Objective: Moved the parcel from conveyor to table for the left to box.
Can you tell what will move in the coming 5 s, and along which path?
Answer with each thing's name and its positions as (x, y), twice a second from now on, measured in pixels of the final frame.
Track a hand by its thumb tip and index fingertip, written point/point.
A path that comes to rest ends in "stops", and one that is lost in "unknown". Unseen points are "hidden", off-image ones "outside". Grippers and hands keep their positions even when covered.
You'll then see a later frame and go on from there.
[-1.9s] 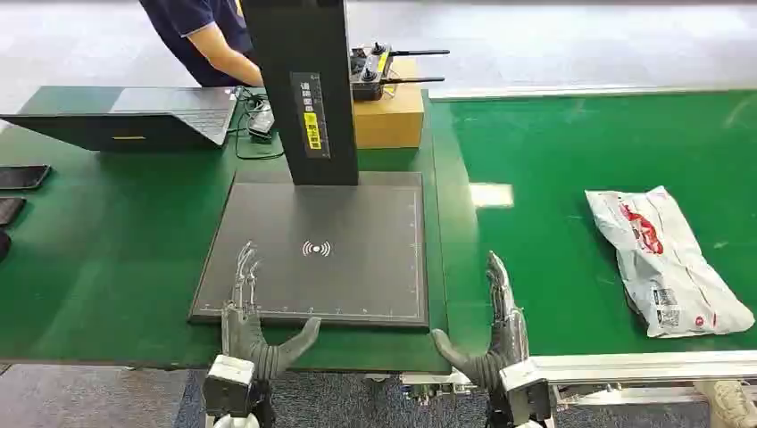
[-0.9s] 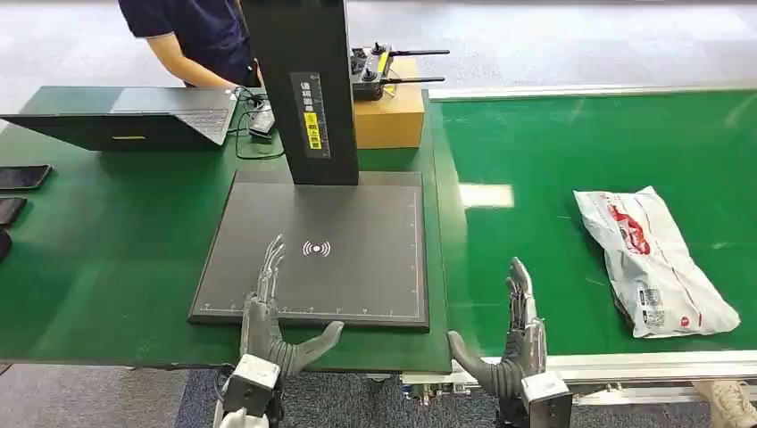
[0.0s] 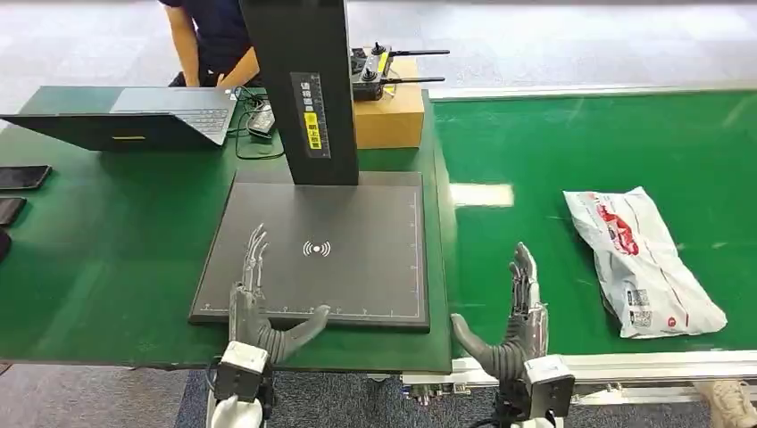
white plastic parcel with red logo: (640, 265) (634, 265) (628, 266) (621, 266) (615, 266) (609, 266) (603, 266) (597, 266) (591, 266) (586, 266) (580, 266)
left robot hand: (325, 309)/(263, 225) (323, 308)/(259, 226) (307, 318)/(240, 243) (311, 316)/(244, 239) (318, 314)/(254, 235) (331, 314)/(271, 233) (340, 315)/(284, 231) (329, 322)/(270, 243) (321, 326)/(261, 249) (322, 322)/(265, 243) (323, 319)/(265, 242)
right robot hand: (455, 317)/(520, 244) (452, 314)/(517, 242) (447, 299)/(507, 226) (477, 282)/(541, 216) (493, 261)/(549, 201) (487, 234)/(522, 177) (482, 212)/(498, 156) (499, 200)/(503, 143) (510, 177)/(511, 121) (519, 164)/(532, 112) (520, 160)/(548, 104)

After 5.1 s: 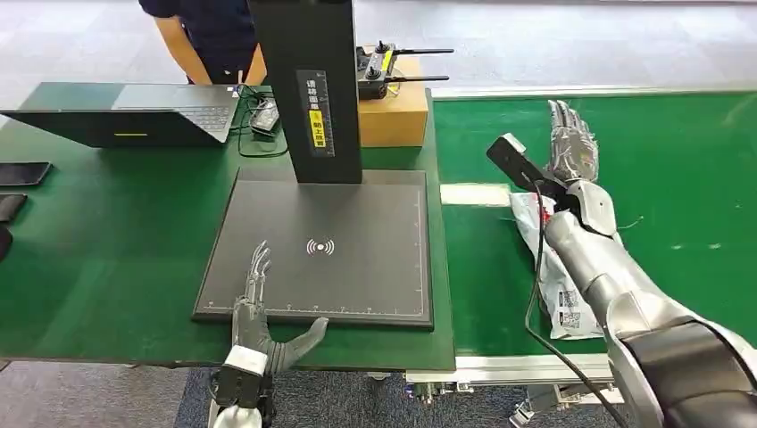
white plastic parcel with red logo: (578, 266) (572, 266) (567, 266) (562, 264) (558, 265) (557, 265) (550, 261) (514, 227) (442, 181) (353, 178) (335, 198)
left robot hand: (323, 319)/(265, 242) (323, 319)/(264, 243) (322, 322)/(263, 245) (322, 322)/(263, 244) (319, 320)/(260, 242) (318, 319)/(258, 241) (317, 318)/(257, 241) (319, 317)/(259, 238) (321, 312)/(262, 233) (330, 313)/(271, 231) (335, 311)/(277, 229)
right robot hand: (520, 160)/(551, 102) (526, 198)/(556, 143) (529, 233)/(556, 184) (535, 251)/(569, 206) (535, 257)/(556, 229) (533, 261)/(548, 241) (523, 255)/(538, 234) (505, 236)/(522, 207) (449, 202)/(461, 163) (364, 202)/(371, 163) (353, 214)/(369, 163)

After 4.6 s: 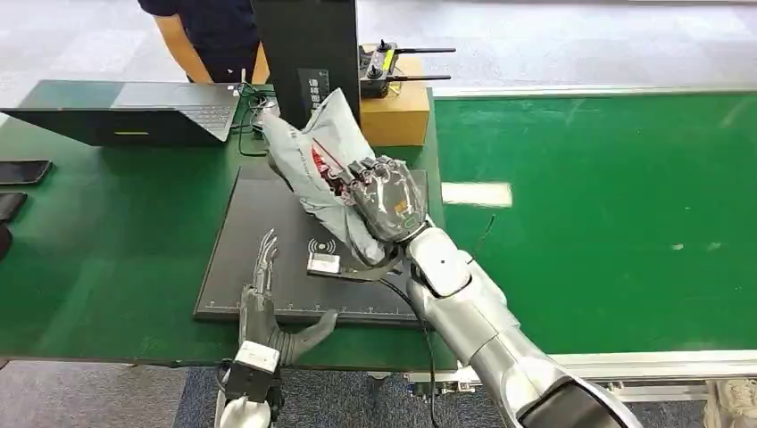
white plastic parcel with red logo: (335, 180) (336, 203) (336, 226) (340, 249) (354, 266) (359, 270) (364, 274) (365, 274) (366, 274) (367, 275) (354, 271)
left robot hand: (332, 313)/(273, 231) (336, 311)/(278, 228) (339, 308)/(283, 225) (344, 306)/(291, 222) (354, 305)/(305, 219) (355, 312)/(309, 225) (356, 318)/(314, 231) (368, 317)/(345, 228) (375, 319)/(376, 235) (372, 322)/(390, 254) (354, 303)/(370, 254)
right robot hand: (347, 203)/(352, 166) (354, 216)/(373, 163) (362, 230)/(393, 160) (370, 245)/(413, 165) (384, 269)/(436, 193) (407, 277)/(471, 193) (431, 285)/(506, 194) (452, 283)/(533, 187) (467, 277)/(550, 180) (470, 273)/(552, 177) (464, 275)/(542, 179)
human hand on the left: outside outside outside outside outside outside (167, 70)/(159, 78) (168, 81)/(157, 89) (167, 90)/(154, 97) (164, 89)/(143, 97) (160, 88)/(127, 101)

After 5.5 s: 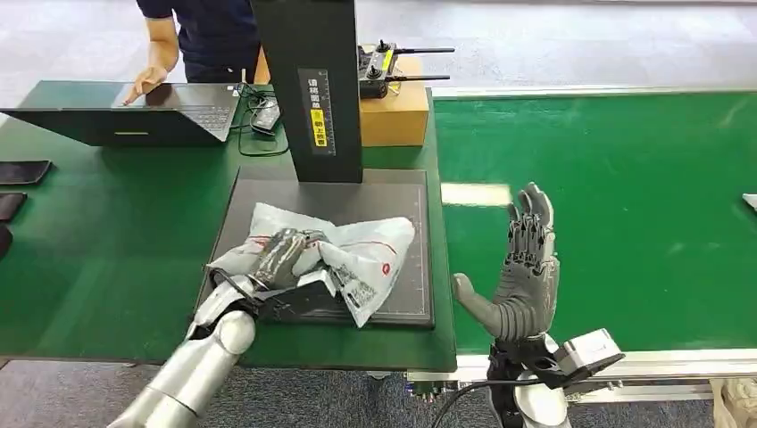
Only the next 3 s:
white plastic parcel with red logo: (322, 257) (219, 199) (100, 159) (2, 157) hidden (5, 195) (53, 236)
white plastic parcel: (752, 202) (750, 204) (749, 205) (747, 207) (745, 210) (743, 212) (741, 215)
left robot hand: (317, 270)/(322, 236) (223, 191)/(203, 166) (124, 137)/(97, 116) outside outside outside (46, 182)/(4, 148)
right robot hand: (458, 278)/(532, 184) (458, 283)/(531, 193) (456, 288)/(527, 197) (454, 288)/(525, 196) (452, 285)/(525, 195) stops
human hand on the left: (155, 85)/(127, 103) (156, 83)/(132, 99) (155, 82)/(138, 93) (155, 84)/(141, 95) stops

